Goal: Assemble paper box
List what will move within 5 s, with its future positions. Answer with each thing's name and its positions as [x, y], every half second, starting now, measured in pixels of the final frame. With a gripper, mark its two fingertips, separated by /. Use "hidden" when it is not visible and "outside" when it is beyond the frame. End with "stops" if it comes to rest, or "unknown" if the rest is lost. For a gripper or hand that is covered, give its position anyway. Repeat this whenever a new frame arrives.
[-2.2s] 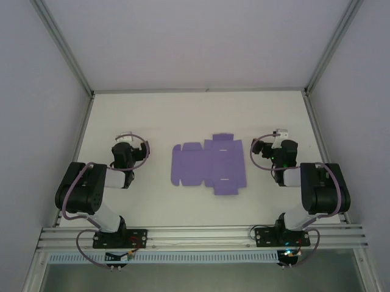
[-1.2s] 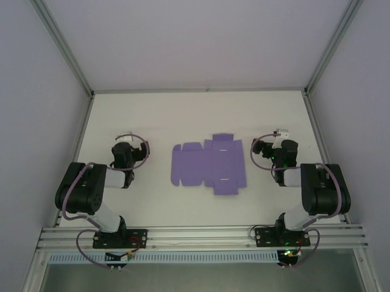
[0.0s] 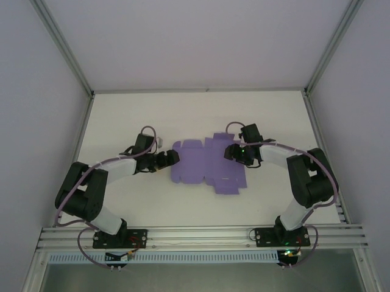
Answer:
purple paper box: [211, 163] [210, 160] [210, 156] [210, 137] [210, 125] [207, 131] [204, 146] [197, 157] [195, 162] [195, 163] [193, 160]
robot's left gripper: [166, 161]/[180, 157] [180, 157]/[188, 154] [185, 147]/[186, 147] [181, 124]/[181, 124] [179, 122]/[179, 122] [163, 128]/[173, 130] [139, 151]/[159, 146] [173, 138]/[187, 134] [184, 126]/[199, 123] [185, 125]/[190, 124] [195, 128]/[199, 128]
robot's right gripper: [228, 154]/[238, 158] [228, 152]/[239, 155] [233, 149]/[247, 153] [245, 137]/[258, 140] [244, 134]/[248, 135] [246, 136]/[246, 136] [231, 146]/[231, 146] [223, 141]/[223, 141] [221, 142]/[221, 142] stops

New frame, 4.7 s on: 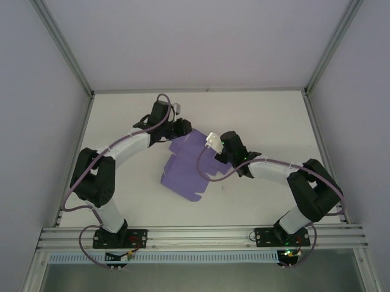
purple paper box: [195, 163] [191, 159] [193, 156] [193, 158] [192, 155] [194, 157] [195, 154] [200, 154] [204, 153] [208, 154] [210, 154]
robot's left gripper: [189, 126]/[193, 126] [197, 127]/[201, 127] [168, 133]/[187, 133] [142, 145]/[163, 142] [157, 141]/[176, 141] [161, 144]/[181, 145] [147, 140]/[168, 140] [137, 139]/[158, 135] [155, 137]/[169, 137] [171, 141]/[182, 143] [178, 137]/[190, 140]
robot's right gripper: [220, 142]/[220, 142] [220, 144]/[220, 144] [223, 139]/[223, 139] [223, 140]/[223, 140] [221, 137]/[221, 137] [223, 139]/[223, 139] [221, 129]/[221, 129] [215, 126]/[215, 126] [213, 130]/[213, 130] [216, 131]/[216, 131] [218, 132]/[218, 132]

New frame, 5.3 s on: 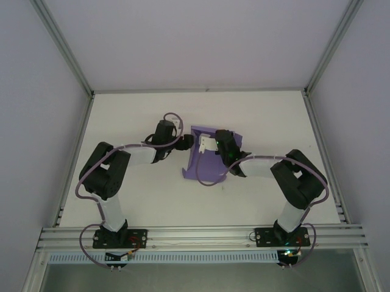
robot's left gripper: [180, 133]/[193, 136] [182, 135]/[196, 135] [182, 143]/[196, 145] [176, 140]/[191, 144] [162, 141]/[175, 142] [180, 141]/[190, 144] [181, 138]/[190, 140] [184, 136]/[194, 140] [190, 132]/[193, 134] [193, 132]/[193, 132] [203, 139]/[203, 139]
robot's right gripper: [220, 131]/[220, 131] [221, 130]/[221, 130] [218, 131]/[218, 131] [216, 131]/[216, 131] [216, 131]/[216, 131] [216, 132]/[216, 132] [217, 133]/[217, 133] [217, 134]/[217, 134] [216, 132]/[216, 132] [213, 138]/[217, 129] [214, 127]/[233, 118]

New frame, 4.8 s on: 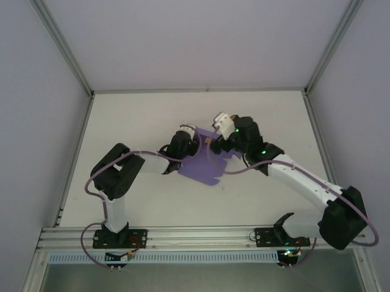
purple paper box: [208, 155] [214, 163] [216, 165] [216, 163] [213, 158] [208, 154] [203, 152] [199, 150] [201, 153] [202, 154] [198, 151]
robot's left gripper: [196, 136]/[196, 136] [205, 143]/[205, 143] [203, 144]/[205, 145] [203, 143]/[205, 143] [196, 138]/[197, 138] [190, 139]/[191, 139] [188, 141]/[189, 141] [189, 134]/[190, 134] [196, 139]/[197, 139] [198, 136]/[198, 136] [193, 133]/[193, 133]
robot's right gripper: [211, 135]/[229, 119] [214, 138]/[232, 132] [212, 140]/[228, 135] [211, 141]/[227, 136] [227, 132]/[249, 130] [231, 138]/[252, 139] [222, 137]/[241, 137] [226, 139]/[239, 134] [229, 139]/[229, 139] [229, 141]/[238, 133] [229, 132]/[245, 129]

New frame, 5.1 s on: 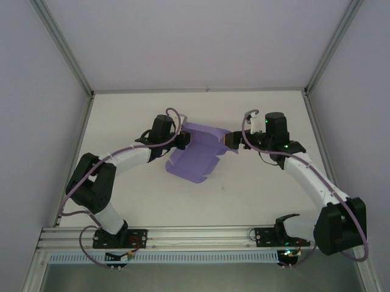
robot's left gripper: [191, 133]/[192, 133] [192, 134]/[193, 134] [189, 134]/[190, 134] [186, 134]/[187, 134] [186, 135]/[187, 135] [185, 135]/[186, 135] [181, 133]/[181, 133] [180, 134]/[181, 134] [180, 134]/[181, 134] [183, 135]/[184, 135] [180, 136]/[181, 136]
robot's right gripper: [226, 134]/[242, 131] [219, 136]/[238, 133] [229, 136]/[250, 135] [230, 153]/[250, 152] [225, 145]/[245, 143] [212, 137]/[232, 134] [223, 136]/[245, 133] [241, 135]/[258, 135] [227, 137]/[234, 135] [214, 141]/[218, 138] [206, 139]/[213, 136]

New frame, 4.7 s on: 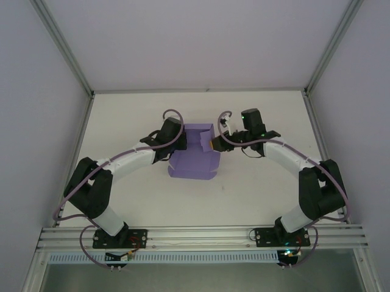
purple paper box: [195, 151] [198, 149] [202, 144] [206, 140] [208, 141] [194, 155] [187, 170] [191, 177] [197, 174] stops
robot's left gripper: [183, 135]/[183, 135] [182, 135]/[183, 135] [187, 135]/[188, 135] [187, 131]/[188, 131] [187, 133]/[187, 132] [189, 133]/[189, 134] [191, 152]/[191, 153] [193, 162]/[193, 163] [194, 159]/[195, 160] [195, 150]/[199, 164] [194, 130]/[208, 149]
robot's right gripper: [210, 142]/[214, 139] [212, 133]/[218, 131] [220, 127]/[221, 127] [223, 122]/[224, 122] [221, 125]/[227, 124] [212, 133]/[232, 128] [237, 148]/[260, 147] [245, 149]/[267, 151] [249, 153]/[272, 156] [248, 154]/[270, 157] [242, 154]/[263, 154]

